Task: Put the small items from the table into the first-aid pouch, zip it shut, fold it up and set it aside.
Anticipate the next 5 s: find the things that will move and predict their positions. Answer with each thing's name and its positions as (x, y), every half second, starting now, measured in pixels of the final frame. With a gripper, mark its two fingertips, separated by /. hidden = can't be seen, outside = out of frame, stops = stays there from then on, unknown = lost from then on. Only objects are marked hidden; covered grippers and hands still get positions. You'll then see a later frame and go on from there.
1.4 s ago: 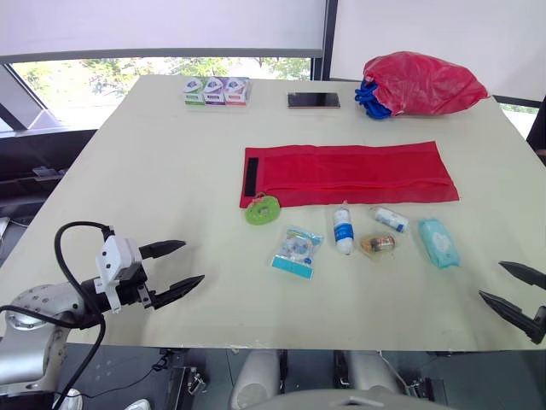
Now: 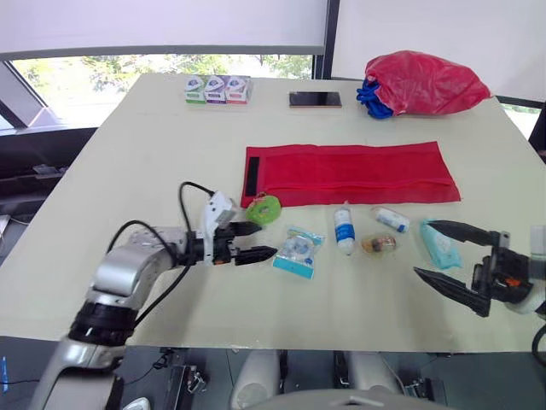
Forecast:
clear and teal packet: (297, 252) (303, 241) (310, 229) (318, 218) (335, 205) (345, 197) (357, 212) (356, 214) (346, 212) stops
left gripper: (262, 227)/(278, 250) (279, 217)/(290, 233) (297, 207)/(303, 216) (313, 196)/(315, 199) (328, 184)/(329, 186) (336, 176)/(337, 179) (274, 155)/(299, 169) (260, 162)/(276, 194) (257, 168)/(270, 189) (261, 177)/(270, 189) (266, 185)/(270, 191)
right gripper: (427, 223)/(414, 267) (409, 224)/(394, 261) (391, 225)/(374, 255) (373, 223)/(357, 244) (356, 206)/(350, 216) (346, 196)/(346, 199) (358, 211)/(359, 214) (357, 214)/(358, 216) (348, 212)/(349, 214) stops

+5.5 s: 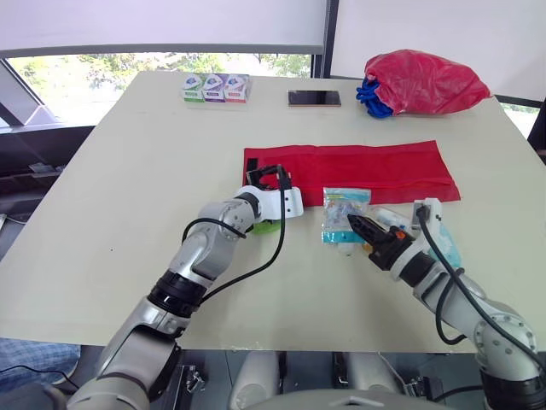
red first-aid pouch: (346, 175) (346, 175) (346, 175) (346, 175) (355, 179) (361, 180) (359, 180) (357, 180) (355, 179) (353, 178) (350, 179)
green round zipper tag: (266, 219) (264, 216) (261, 217) (262, 219) (269, 229) (269, 229) (268, 228) (270, 233) (272, 238) stops
clear and teal packet: (346, 215) (348, 216) (348, 216) (347, 218) (335, 230) (320, 230) (311, 220) (309, 211) (306, 202) (301, 200) (298, 202)
left gripper: (268, 185)/(271, 190) (265, 184)/(269, 189) (264, 184)/(267, 189) (266, 186)/(268, 189) (279, 198)/(281, 201) (283, 202)/(285, 205) (283, 203)/(285, 206) (286, 206)/(288, 209) (289, 209)/(291, 212) stops
right gripper: (347, 214)/(348, 217) (350, 215)/(351, 218) (350, 215)/(351, 218) (349, 216)/(350, 219) (338, 227)/(338, 230) (322, 227)/(322, 229) (314, 218)/(314, 220) (312, 210)/(312, 213) (310, 203)/(309, 205) stops

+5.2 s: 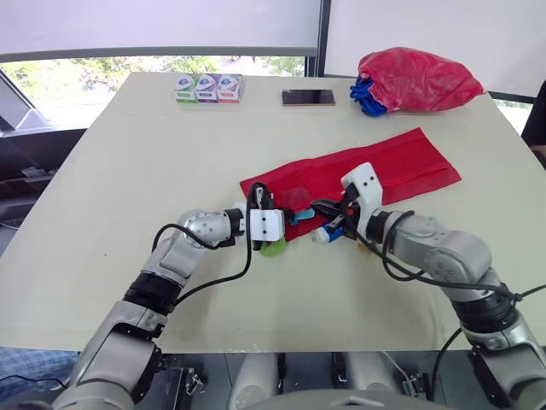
red first-aid pouch: (350, 179) (351, 179) (342, 177) (330, 179) (317, 182) (305, 183) (306, 183) stops
green round zipper tag: (268, 242) (270, 242) (270, 238) (249, 231) (223, 223) (211, 223) (211, 223) (215, 223) stops
clear and teal packet: (297, 203) (295, 203) (282, 193) (261, 188) (237, 184) (224, 182) (225, 182) hidden (230, 181) stops
left gripper: (292, 211)/(293, 214) (291, 211)/(292, 214) (289, 206)/(290, 209) (264, 200)/(265, 204) (235, 195)/(235, 198) (225, 184)/(232, 198) (270, 160)/(282, 196) (286, 164)/(296, 201) (294, 172)/(300, 195) (298, 183)/(301, 193) (299, 188)/(300, 191)
right gripper: (311, 202)/(311, 206) (310, 211)/(309, 214) (293, 209)/(292, 212) (329, 209)/(327, 214) (379, 210)/(375, 216) (437, 214)/(413, 248) (417, 203)/(391, 238) (416, 202)/(387, 233) (421, 204)/(390, 235) (450, 209)/(418, 241) (487, 211)/(460, 251)

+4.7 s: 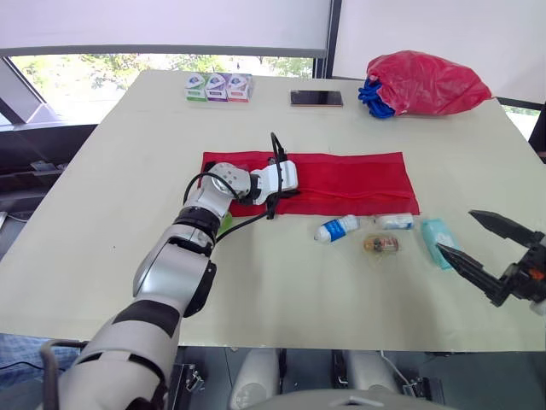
red first-aid pouch: (310, 184) (310, 183) (312, 182) (313, 182) (313, 182) (311, 181) (312, 181) (315, 181) (321, 184) (325, 188) (327, 191)
green round zipper tag: (215, 223) (216, 223) (218, 222) (219, 222) (219, 222) (217, 222) (218, 222) (222, 222) (228, 223) (234, 228) (239, 235)
clear and teal packet: (229, 181) (230, 181) (233, 181) (235, 180) (235, 180) (234, 180) (235, 180) (238, 180) (244, 181) (248, 184) (250, 189)
bandage roll with blue label: (337, 229) (337, 229) (337, 229) (337, 229) (337, 229) (336, 229) (338, 227) (337, 220) (339, 216) (340, 209) (339, 198)
small white gauze roll: (395, 222) (395, 222) (395, 222) (395, 222) (395, 222) (395, 222) (395, 222) hidden hidden hidden (404, 230)
left gripper: (299, 189)/(300, 192) (299, 188)/(300, 190) (303, 189)/(303, 191) (305, 190)/(305, 192) (305, 190)/(305, 192) (304, 189)/(305, 191) (305, 188)/(306, 191) (308, 189)/(309, 191) (314, 190)/(315, 193) (320, 193)/(321, 196) (326, 197)/(327, 199)
right gripper: (468, 212)/(436, 244) (499, 211)/(476, 255) (441, 200)/(433, 248) (366, 201)/(373, 242) (341, 201)/(361, 235) (347, 210)/(360, 227) (357, 220)/(360, 227) (354, 229)/(353, 234) (348, 234)/(347, 238) (342, 226)/(340, 231) (334, 215)/(332, 219)

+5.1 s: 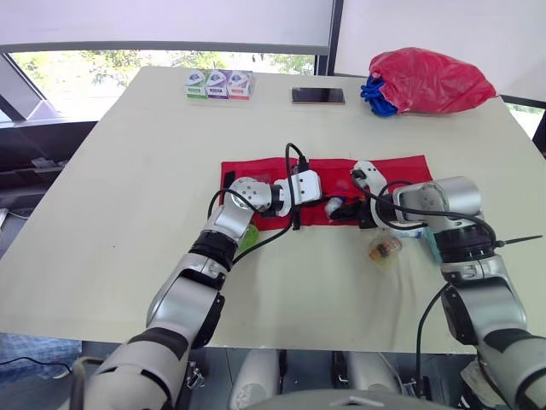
red first-aid pouch: (328, 192) (329, 193) (334, 193) (330, 193) (327, 192) (319, 190) (314, 190) (315, 190) (319, 190) (320, 190) (330, 193)
green round zipper tag: (241, 237) (245, 241) (253, 241) (250, 241) (247, 239) (234, 235) (226, 233) (227, 233) (229, 231) (230, 231) (241, 234)
clear and teal packet: (251, 190) (253, 192) hidden hidden (253, 191) (243, 189) (238, 188) (239, 188) (241, 187) (242, 187) (253, 189)
bandage roll with blue label: (339, 196) (346, 187) (329, 188) (327, 187) (324, 185) (314, 184) (308, 184) (310, 184) (314, 183) (315, 183) (326, 185)
small white gauze roll: (404, 230) (402, 230) (404, 231) (403, 230) (403, 229) (401, 228) (400, 228) (401, 228) (404, 229) (405, 226) (368, 221)
left gripper: (328, 197)/(328, 200) (330, 198)/(331, 201) (337, 188)/(338, 190) (334, 192)/(335, 194) (329, 192)/(330, 195) (317, 190)/(318, 193) (310, 190)/(311, 192) (311, 190)/(312, 192) (316, 190)/(317, 192) (317, 190)/(317, 192) (328, 192)/(329, 195)
right gripper: (332, 213)/(330, 217) (349, 205)/(348, 209) (334, 206)/(334, 210) (345, 204)/(337, 214) (364, 196)/(354, 212) (469, 191)/(455, 224) (527, 198)/(515, 243) (472, 205)/(468, 249) (411, 205)/(413, 243) (413, 221)/(411, 231) (375, 226)/(373, 231)

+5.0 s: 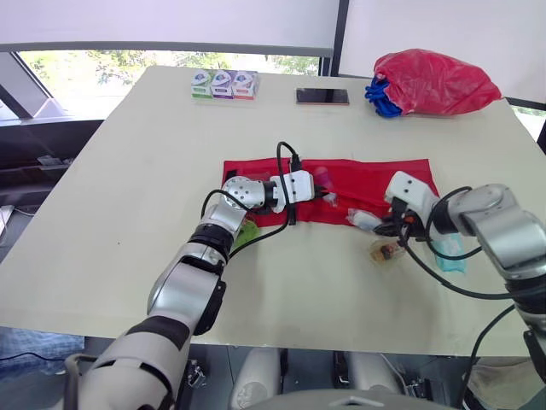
red first-aid pouch: (330, 193) (340, 190) (341, 194) (342, 199) (343, 204) (343, 205) (342, 205) (337, 204) (333, 202) stops
green round zipper tag: (241, 234) (250, 243) (251, 245) (252, 247) (253, 249) (254, 251) (253, 251) (249, 248) (242, 243) stops
clear and teal packet: (253, 189) (258, 193) (260, 196) (262, 199) (263, 201) (263, 204) (262, 204) (258, 201) (254, 197) stops
bandage roll with blue label: (326, 185) (334, 184) (332, 188) (330, 192) (329, 195) (329, 198) (328, 198) (324, 196) (321, 194) stops
small white gauze roll: (368, 221) (365, 214) (360, 213) (354, 211) (349, 208) (344, 198) (343, 196) (339, 195) (335, 193) stops
left gripper: (328, 192)/(329, 195) (339, 200)/(340, 202) (340, 202)/(341, 205) (342, 204)/(343, 207) (343, 206)/(344, 209) (344, 207)/(345, 210) (343, 207)/(343, 209) (337, 204)/(338, 206) (331, 201)/(332, 204) stops
right gripper: (375, 226)/(373, 231) (373, 220)/(371, 225) (375, 222)/(372, 226) (376, 223)/(374, 228) (373, 222)/(370, 227) (350, 211)/(349, 214) (363, 212)/(361, 217) (440, 226)/(436, 244) (503, 221)/(498, 266) (433, 226)/(436, 273) (394, 235)/(400, 272)

